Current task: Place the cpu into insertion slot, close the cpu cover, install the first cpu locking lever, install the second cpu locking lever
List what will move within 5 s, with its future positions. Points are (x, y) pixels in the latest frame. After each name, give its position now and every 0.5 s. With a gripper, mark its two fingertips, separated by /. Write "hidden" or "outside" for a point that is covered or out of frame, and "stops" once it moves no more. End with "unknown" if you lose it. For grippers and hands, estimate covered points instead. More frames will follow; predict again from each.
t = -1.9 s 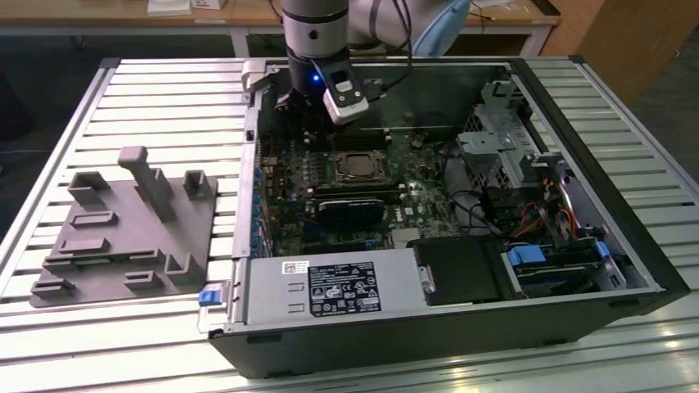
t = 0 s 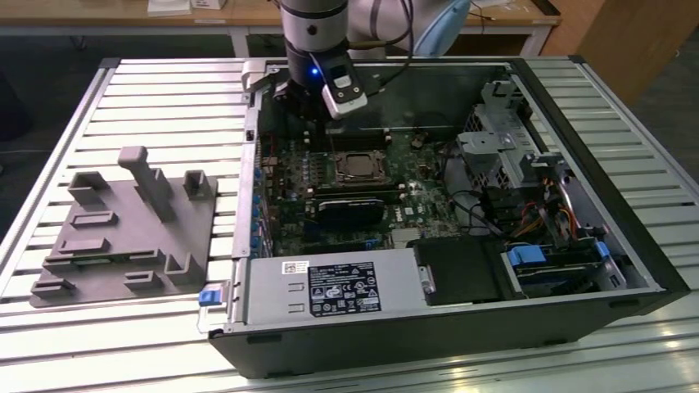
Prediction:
metal cpu locking lever: (331, 139) (331, 139) (331, 139) (331, 139) (331, 139) (334, 138) (341, 139) (354, 144) stops
gripper: (324, 141)/(323, 141) (322, 139)/(322, 139) (322, 135)/(321, 135) (321, 133)/(321, 133) (322, 133)/(322, 133) (327, 133)/(327, 133) (335, 133)/(335, 133) (341, 133)/(341, 133) (343, 134)/(342, 134) (346, 135)/(345, 135) (349, 136)/(349, 136)

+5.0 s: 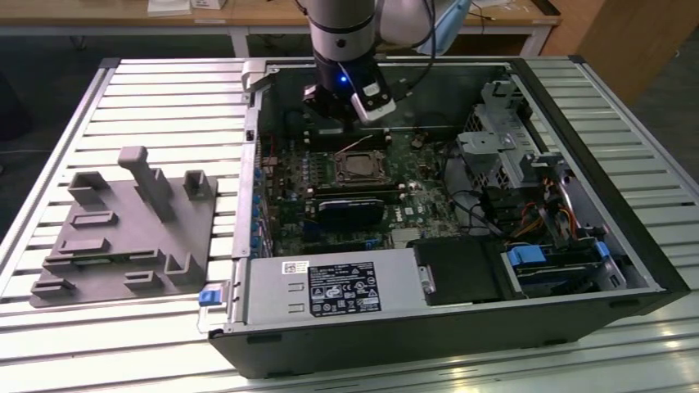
metal cpu locking lever: (390, 165) (390, 165) (390, 165) (390, 165) (390, 165) (390, 165) (390, 165) (390, 165) (390, 165) (383, 166) (375, 168)
gripper: (349, 136)/(349, 136) (352, 138)/(352, 138) (355, 142)/(354, 142) (356, 144)/(355, 144) (358, 144)/(357, 144) stops

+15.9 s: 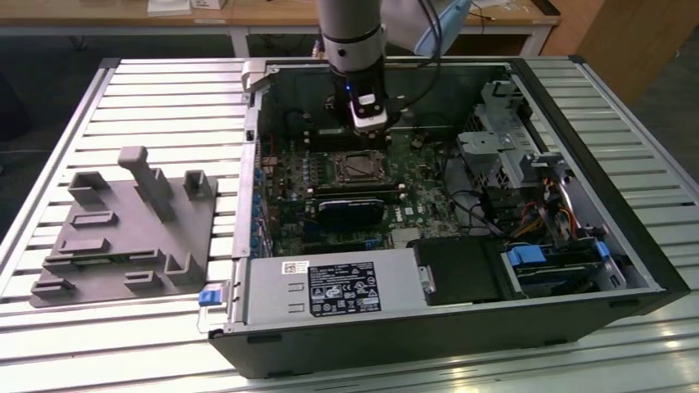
gripper: (368, 149)/(368, 149) (369, 146)/(368, 146) (369, 144)/(369, 144) (369, 144)/(369, 143) (367, 144)/(367, 144) (362, 147)/(362, 147) (361, 151)/(360, 151) (361, 156)/(361, 156) (362, 163)/(361, 163) stops

